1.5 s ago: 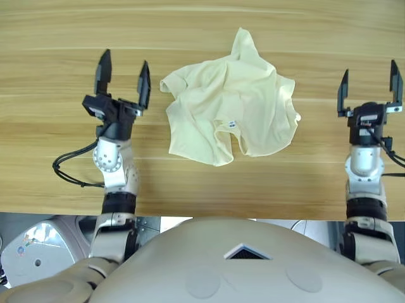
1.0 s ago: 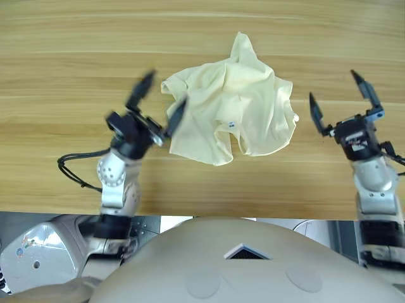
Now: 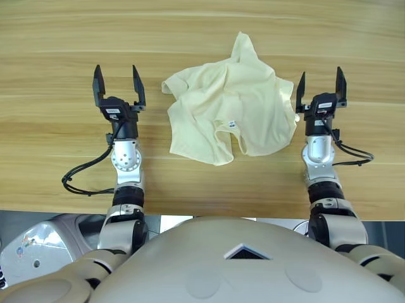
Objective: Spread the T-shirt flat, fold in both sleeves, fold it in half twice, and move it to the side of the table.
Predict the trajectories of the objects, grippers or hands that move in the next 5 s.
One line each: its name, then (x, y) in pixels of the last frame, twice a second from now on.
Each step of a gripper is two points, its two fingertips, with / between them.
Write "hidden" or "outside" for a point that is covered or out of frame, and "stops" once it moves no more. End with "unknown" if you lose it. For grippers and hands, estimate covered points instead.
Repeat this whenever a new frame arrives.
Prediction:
left gripper: (98, 64)/(134, 64) (148, 99)/(172, 107) (199, 133)/(210, 150) (225, 150)/(227, 171) (214, 142)/(213, 161) (202, 133)/(198, 151) (200, 130)/(196, 148) (201, 134)/(198, 147) (198, 133)/(196, 143) (193, 130)/(191, 138) (187, 126)/(186, 133)
right gripper: (304, 71)/(339, 66) (306, 99)/(333, 87) (307, 126)/(328, 108) (304, 143)/(321, 121) (295, 145)/(311, 123) (285, 147)/(301, 124) (283, 149)/(296, 126) (282, 150)/(295, 128) (291, 158)/(304, 137) (281, 151)/(289, 133) (276, 145)/(279, 130)

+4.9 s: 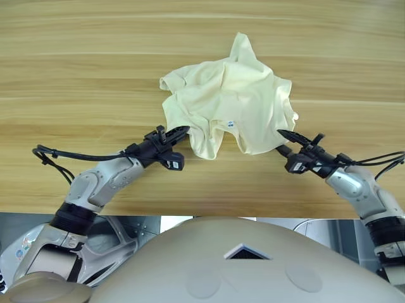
pale yellow T-shirt: (229, 103) (230, 103) (231, 104) (229, 79) (226, 37) (224, 39) (222, 95) (222, 103) (222, 104) (223, 103) (215, 109)
left gripper: (189, 127)/(188, 134) (178, 124)/(178, 131) (167, 121)/(167, 128) (160, 93)/(162, 99) (156, 48)/(159, 53) (155, 60)/(157, 65) (152, 134)/(152, 142) (125, 116)/(139, 130) (133, 108)/(156, 133) (171, 107)/(192, 137) (179, 115)/(198, 149)
right gripper: (273, 146)/(277, 130) (286, 144)/(287, 130) (299, 142)/(297, 130) (303, 103)/(302, 94) (301, 40)/(303, 35) (292, 49)/(292, 45) (279, 143)/(275, 134) (296, 144)/(292, 131) (289, 145)/(290, 132) (310, 113)/(319, 100) (319, 76)/(332, 62)

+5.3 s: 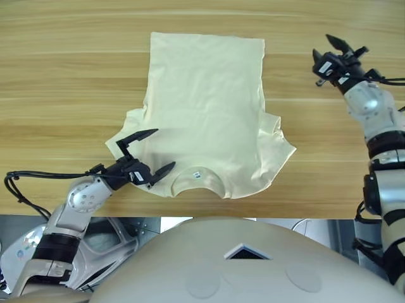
pale yellow T-shirt: (202, 119) (202, 125) (202, 130) (209, 125) (218, 118) (221, 115) stops
left gripper: (158, 129)/(175, 162) (102, 84)/(145, 110) (45, 38)/(115, 58) (22, 37)/(94, 48) (7, 47)/(75, 48) (1, 89)/(59, 86) (82, 119)/(111, 138) (135, 118)/(146, 151) (133, 115)/(141, 145) (135, 117)/(139, 138) (136, 119)/(138, 132)
right gripper: (314, 49)/(326, 34) (274, 64)/(283, 48) (233, 78)/(241, 62) (237, 75)/(244, 59) (252, 67)/(258, 52) (274, 26)/(295, 20) outside outside outside outside outside

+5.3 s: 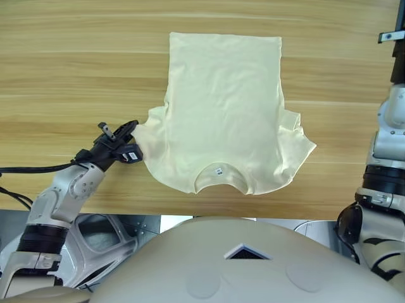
left gripper: (137, 121)/(137, 128) (161, 118)/(159, 125) (183, 122)/(182, 129) (174, 112)/(184, 123) (150, 85)/(176, 108) (133, 64)/(170, 97) (145, 65)/(174, 97) (158, 67)/(178, 98) (126, 35)/(168, 69) (116, 32)/(161, 66) (115, 37)/(160, 70)
right gripper: outside outside outside outside outside (393, 11)/(401, 10) (371, 69)/(382, 62) (349, 126)/(363, 114) (308, 149)/(315, 138) (305, 148)/(307, 138) (308, 145)/(307, 137)

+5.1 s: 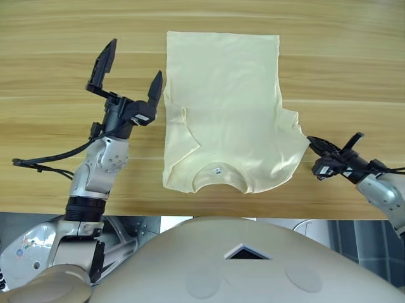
pale yellow T-shirt: (227, 114) (226, 112) (225, 111) (225, 111) (225, 111) (226, 115) (227, 121) (225, 122) (223, 122) (228, 119) (235, 112)
left gripper: (116, 39)/(160, 71) (124, 45)/(166, 77) (133, 51)/(172, 83) (195, 90)/(218, 125) (239, 120)/(246, 155) (255, 137)/(254, 171) (251, 136)/(252, 170) (231, 104)/(244, 143) (210, 73)/(236, 116) (207, 59)/(230, 101) (215, 56)/(226, 94)
right gripper: (309, 145)/(307, 136) (303, 140)/(301, 131) (298, 135)/(295, 126) (288, 130)/(284, 121) (282, 127)/(278, 119) (281, 127)/(277, 119) (277, 131)/(273, 122) (267, 140)/(263, 131) (257, 149)/(253, 140) (258, 128)/(261, 117) (268, 89)/(280, 73)

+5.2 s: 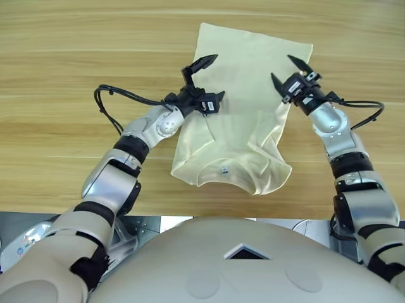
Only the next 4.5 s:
pale yellow T-shirt: (239, 110) (228, 124) (232, 130) (232, 130) (217, 120) (207, 111) (205, 108) (203, 106) (205, 106) (201, 106)
left gripper: (218, 55)/(225, 91) (190, 79)/(209, 109) (189, 65)/(212, 97) (246, 68)/(246, 107) (225, 54)/(229, 92) (212, 44)/(220, 82) (208, 42)/(216, 80) (203, 40)/(212, 78) (195, 40)/(205, 78) (190, 41)/(203, 78)
right gripper: (271, 73)/(287, 55) (271, 61)/(293, 44) (295, 93)/(315, 76) (280, 95)/(299, 79) (276, 93)/(295, 77) (265, 136)/(278, 120) (251, 135)/(261, 118) (243, 134)/(252, 117) (263, 136)/(277, 121) (267, 85)/(291, 67)

